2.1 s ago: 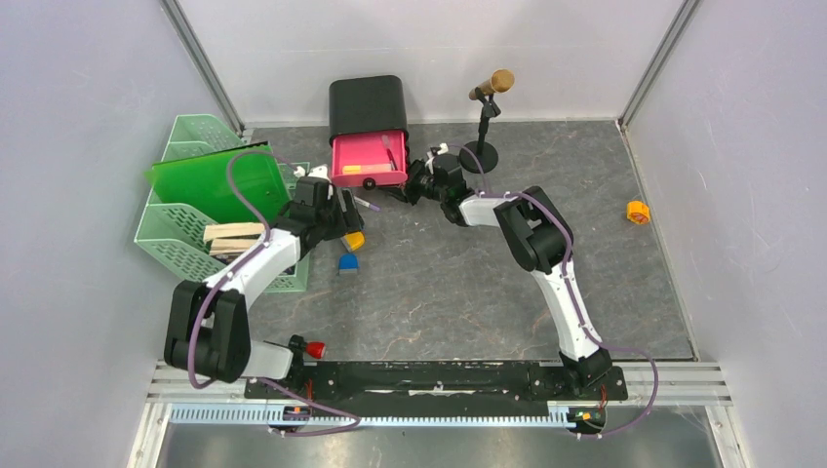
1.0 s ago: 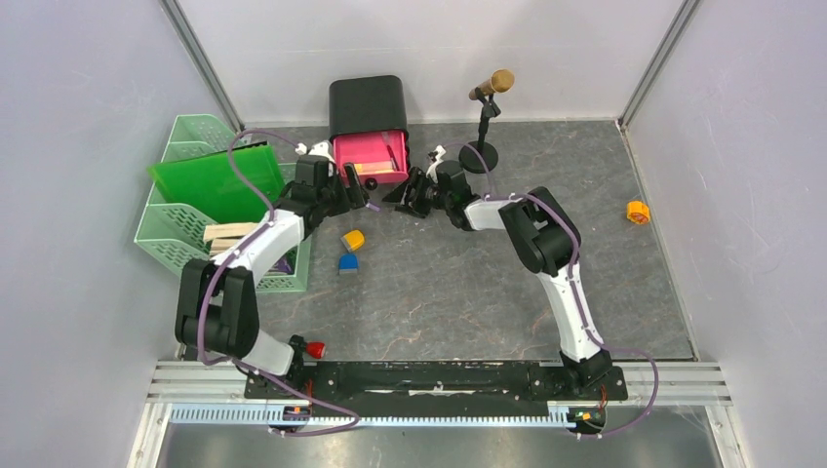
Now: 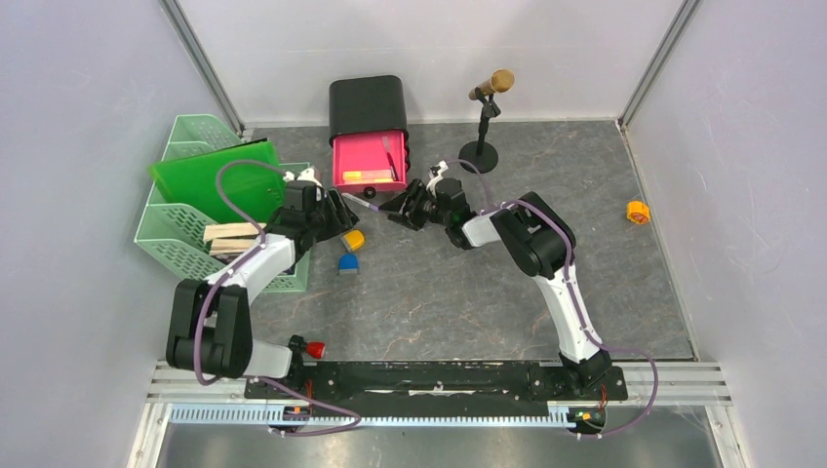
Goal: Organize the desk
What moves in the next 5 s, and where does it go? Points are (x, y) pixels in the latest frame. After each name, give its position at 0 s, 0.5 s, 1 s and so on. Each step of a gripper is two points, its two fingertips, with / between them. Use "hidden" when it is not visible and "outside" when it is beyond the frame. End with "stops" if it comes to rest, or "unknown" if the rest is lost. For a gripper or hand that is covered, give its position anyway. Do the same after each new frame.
white marker with purple cap: (360, 202) (360, 202) (360, 202) (360, 202) (360, 202) (360, 202) (362, 202) (363, 202) (367, 205) (376, 210) (394, 219)
robot's left gripper: (338, 226)/(356, 218) (348, 214)/(362, 203) (347, 218)/(359, 206) (351, 218)/(360, 206) (354, 207)/(359, 197) (353, 200)/(357, 191) (353, 200)/(357, 191) (358, 202)/(361, 196) (365, 209)/(367, 204) (370, 214)/(372, 210) (371, 226)/(377, 218)
robot's right gripper: (381, 208)/(389, 216) (377, 195)/(382, 205) (374, 185)/(378, 197) (378, 181)/(381, 193) (378, 179)/(380, 191) (380, 190)/(384, 200) (377, 195)/(380, 200) (375, 198)/(379, 202) (372, 208)/(374, 211) (364, 230)/(366, 232) (398, 233)/(403, 236)

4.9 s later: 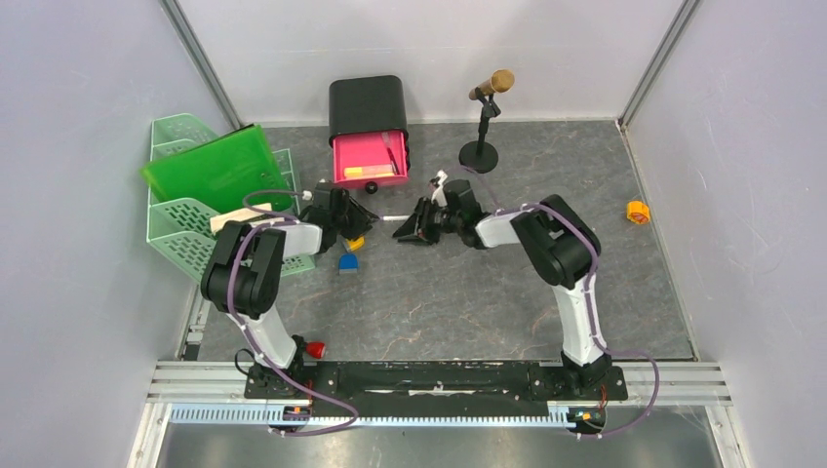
white marker with purple cap: (394, 219) (394, 219) (394, 219) (394, 222) (393, 229) (394, 230) hidden (396, 231) (420, 251) (431, 250) (398, 204)
robot's left gripper: (371, 225)/(377, 217) (360, 215)/(371, 207) (347, 231)/(362, 220) (343, 239)/(358, 227) (336, 245)/(353, 232) (336, 249)/(353, 236) (336, 254)/(353, 241) (329, 261)/(347, 246) (329, 265)/(349, 249) (336, 273)/(358, 255) (334, 268)/(356, 248)
robot's right gripper: (395, 236)/(400, 239) (405, 213)/(424, 211) (402, 209)/(422, 201) (395, 222)/(407, 214) (394, 248)/(400, 243) (399, 250)/(406, 244) (387, 239)/(400, 231) (406, 240)/(408, 238) (429, 261)/(431, 259) (445, 271)/(447, 269) (408, 224)/(410, 222)

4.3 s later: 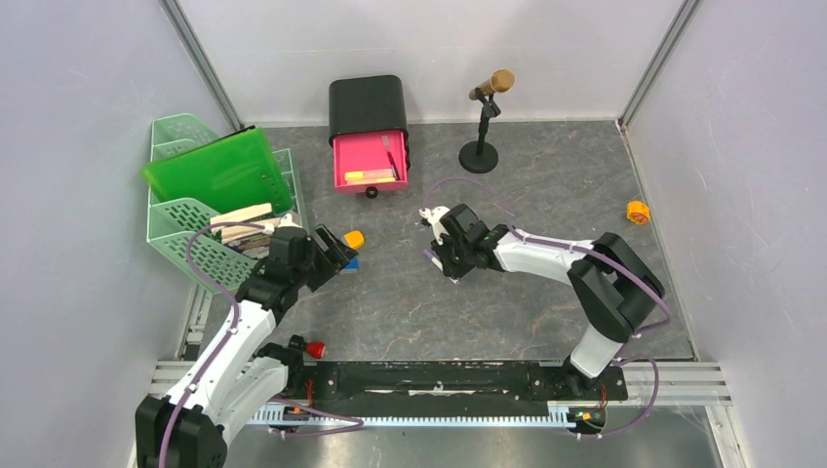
white marker with purple cap: (441, 265) (408, 218) (376, 172) (361, 146) (364, 143) (370, 154) (373, 167) stops
robot's left gripper: (334, 270)/(355, 253) (338, 274)/(361, 254) (333, 269)/(355, 249) (332, 273)/(355, 253) (329, 278)/(353, 258) (328, 277)/(352, 258) (328, 277)/(352, 257) (325, 270)/(351, 253) (322, 264)/(352, 253) (330, 238)/(361, 230) (357, 214)/(385, 210)
robot's right gripper: (446, 272)/(448, 270) (427, 257)/(429, 255) (378, 173)/(380, 171) (372, 152)/(374, 150) (375, 153)/(377, 151) (374, 149)/(381, 142) (365, 149)/(387, 131) (391, 175)/(419, 153) (439, 274)/(465, 257) (453, 278)/(481, 263) (462, 278)/(492, 265)

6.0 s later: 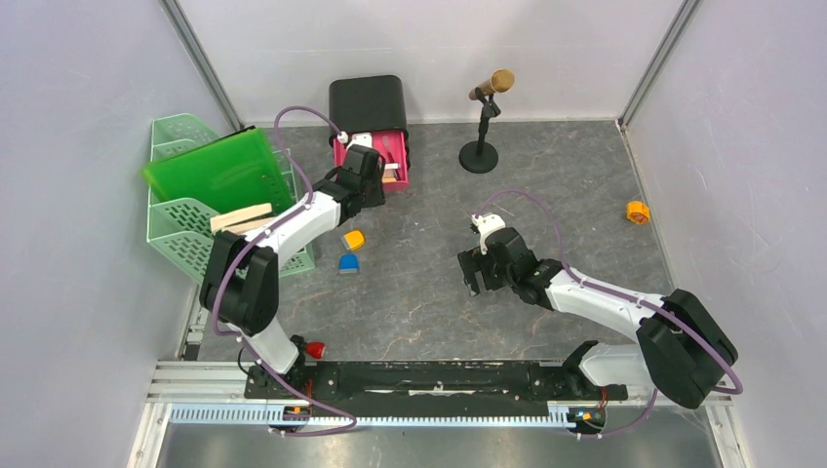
white marker with purple cap: (373, 167) (374, 154) (373, 147) hidden hidden hidden hidden hidden hidden hidden hidden
pink drawer with pens: (371, 162) (371, 153) (370, 144) (370, 137) stops
robot's left gripper: (367, 195)/(379, 193) (367, 180)/(378, 179) (365, 154)/(376, 152) (362, 149)/(384, 145) (356, 218)/(383, 204) (349, 284)/(369, 267) (353, 308)/(371, 289) (340, 305)/(362, 287) (331, 310)/(357, 291) (331, 259)/(362, 247) (356, 211)/(387, 203)
robot's right gripper: (467, 279)/(498, 265) (467, 279)/(498, 265) (469, 279)/(500, 265) (470, 280)/(500, 266) (475, 286)/(505, 272) (484, 307)/(512, 293) (486, 310)/(514, 295) (488, 288)/(516, 272) (477, 289)/(505, 274) (455, 278)/(482, 265) (459, 264)/(488, 254)

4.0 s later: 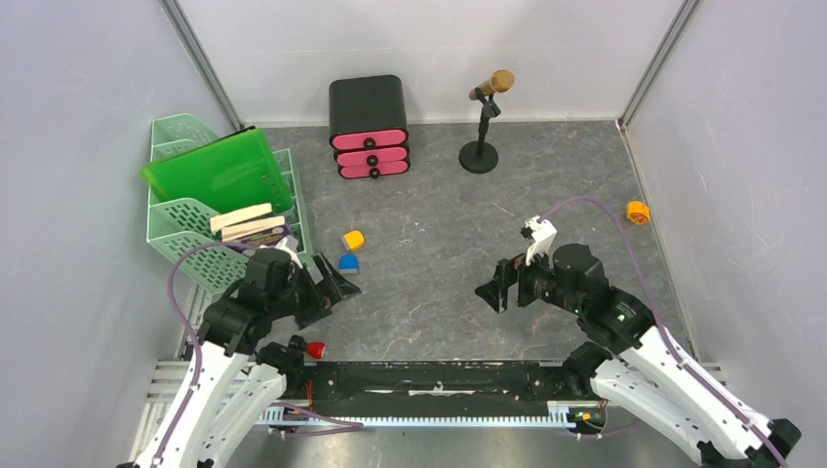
second pink drawer: (372, 154) (372, 154) (372, 154) (372, 154) (372, 154) (372, 155) (373, 160) (375, 167) stops
robot's left gripper: (332, 309)/(358, 290) (331, 254)/(363, 242) (359, 202)/(391, 195) (365, 176)/(395, 173) (365, 171)/(392, 167) (369, 163)/(381, 161) (369, 174)/(379, 173) (370, 191)/(381, 191) (369, 191)/(390, 193) (368, 186)/(395, 189) (351, 211)/(386, 210)
robot's right gripper: (475, 289)/(502, 274) (455, 276)/(482, 264) (459, 264)/(488, 254) (453, 262)/(481, 253) (457, 259)/(485, 252) (455, 259)/(482, 253) (453, 264)/(480, 257) (452, 265)/(479, 259) (453, 266)/(479, 260) (453, 268)/(479, 261) (456, 280)/(479, 272)

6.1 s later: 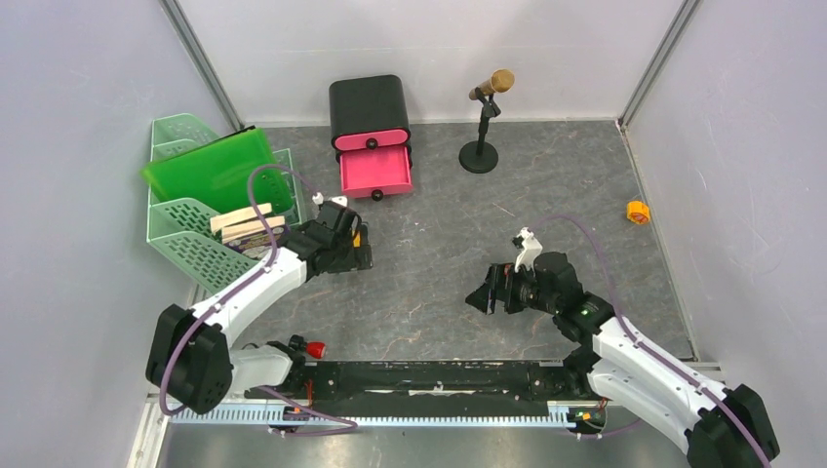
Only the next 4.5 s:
blue eraser: hidden hidden hidden hidden hidden hidden (347, 204) (358, 166) hidden hidden
robot's left gripper: (331, 266)/(366, 262) (335, 275)/(367, 273) (340, 269)/(368, 269) (344, 267)/(360, 267) (343, 260)/(360, 259) (337, 233)/(354, 233) (334, 226)/(352, 225) (346, 190)/(364, 190) (351, 165)/(367, 164) (345, 175)/(361, 174)

